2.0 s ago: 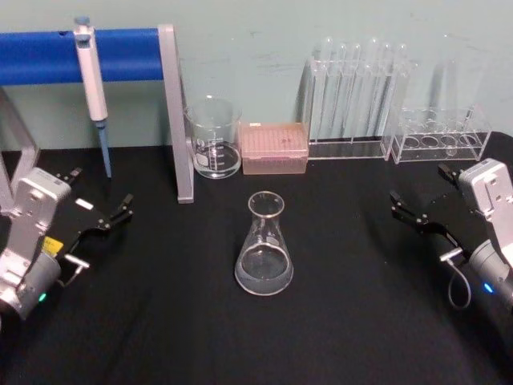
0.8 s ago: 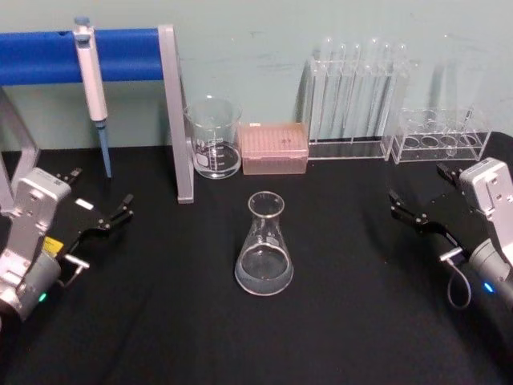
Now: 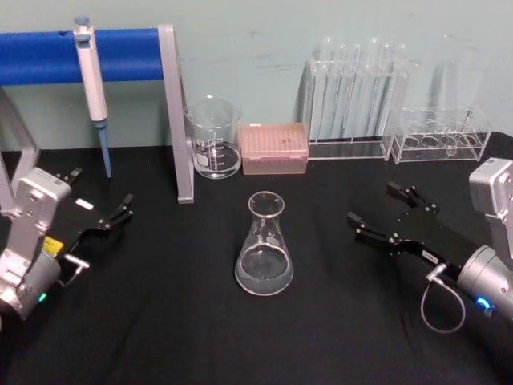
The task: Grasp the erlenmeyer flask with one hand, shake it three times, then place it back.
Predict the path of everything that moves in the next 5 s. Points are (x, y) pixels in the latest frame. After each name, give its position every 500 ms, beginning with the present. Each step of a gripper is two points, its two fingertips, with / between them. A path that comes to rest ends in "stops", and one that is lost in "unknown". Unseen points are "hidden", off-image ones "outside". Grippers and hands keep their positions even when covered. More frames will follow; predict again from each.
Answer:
robot's right gripper: (355, 218)/(393, 189) (341, 232)/(378, 200) (326, 248)/(361, 214) (304, 254)/(337, 218) (283, 252)/(315, 215) (263, 244)/(295, 207) (252, 232)/(284, 197) (244, 230)/(276, 194) (239, 229)/(270, 193) (238, 229)/(270, 193) (244, 221)/(264, 198)

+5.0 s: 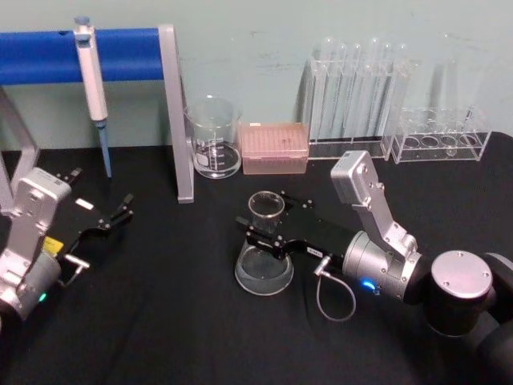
glass Erlenmeyer flask: (265, 248) (267, 245) (267, 236) (276, 196) (287, 161) (295, 149) (296, 151) (293, 156) (291, 161) (281, 174) (259, 200)
robot's right gripper: (244, 221)/(264, 198) (247, 218)/(261, 202) (248, 208)/(263, 191) (258, 164)/(274, 148) (271, 125)/(290, 109) (279, 114)/(298, 98) (279, 116)/(298, 100) (277, 120)/(296, 104) (272, 127)/(291, 111) (261, 139)/(280, 122) (236, 166)/(253, 147)

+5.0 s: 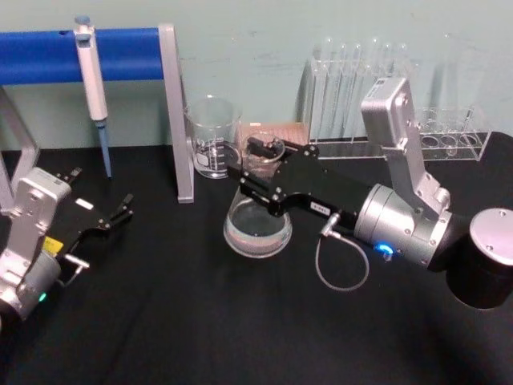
glass Erlenmeyer flask: (259, 200) (241, 224) (232, 245) (236, 233) (261, 203) (289, 177) (314, 161) (333, 153) (335, 153) (318, 163) (291, 181)
robot's right gripper: (236, 166)/(253, 147) (214, 194)/(229, 172) (203, 216)/(216, 192) (209, 204)/(223, 181) (237, 170)/(253, 151) (270, 140)/(289, 125) (298, 125)/(319, 112) (321, 116)/(342, 105) (324, 116)/(345, 105) (304, 126)/(324, 114) (270, 148)/(289, 133)

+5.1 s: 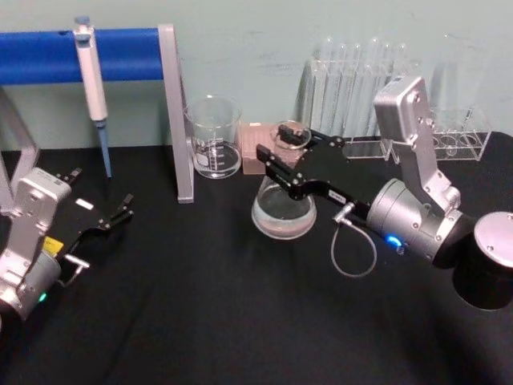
glass Erlenmeyer flask: (285, 184) (265, 208) (251, 229) (248, 239) (256, 229) (269, 211) (295, 191) (321, 171) (337, 161) (336, 162) (321, 168)
robot's right gripper: (264, 151)/(283, 135) (241, 176)/(257, 156) (225, 200)/(239, 177) (222, 210)/(235, 186) (225, 208)/(238, 185) (246, 178)/(262, 158) (277, 151)/(295, 135) (306, 134)/(324, 120) (324, 126)/(343, 113) (324, 126)/(343, 113) (304, 135)/(322, 121)

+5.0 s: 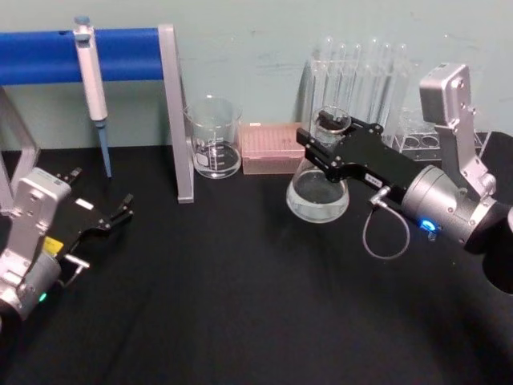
glass Erlenmeyer flask: (321, 168) (298, 186) (282, 199) (278, 207) (277, 222) (275, 235) (274, 241) (273, 245) stops
robot's right gripper: (304, 135)/(322, 121) (278, 151)/(295, 136) (260, 166)/(277, 149) (257, 174)/(274, 157) (256, 190)/(272, 174) (254, 206)/(269, 190) (253, 214)/(268, 199) (252, 219)/(267, 203) (253, 220)/(267, 204) (249, 226)/(271, 202) (245, 231)/(277, 197)

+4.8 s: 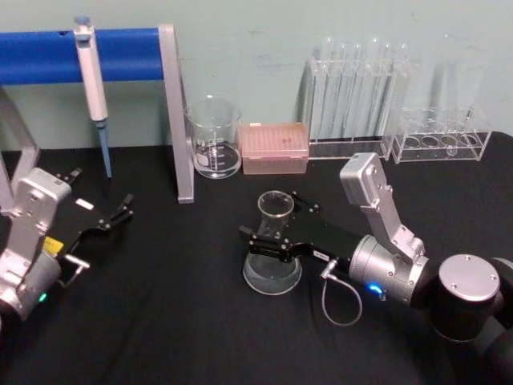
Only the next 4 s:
robot's right gripper: (246, 231)/(276, 198) (247, 233)/(279, 198) (271, 243)/(301, 205) (297, 240)/(326, 202) (330, 192)/(367, 162) (350, 166)/(396, 149) (350, 192)/(395, 178) (349, 204)/(393, 189) (349, 204)/(393, 188)

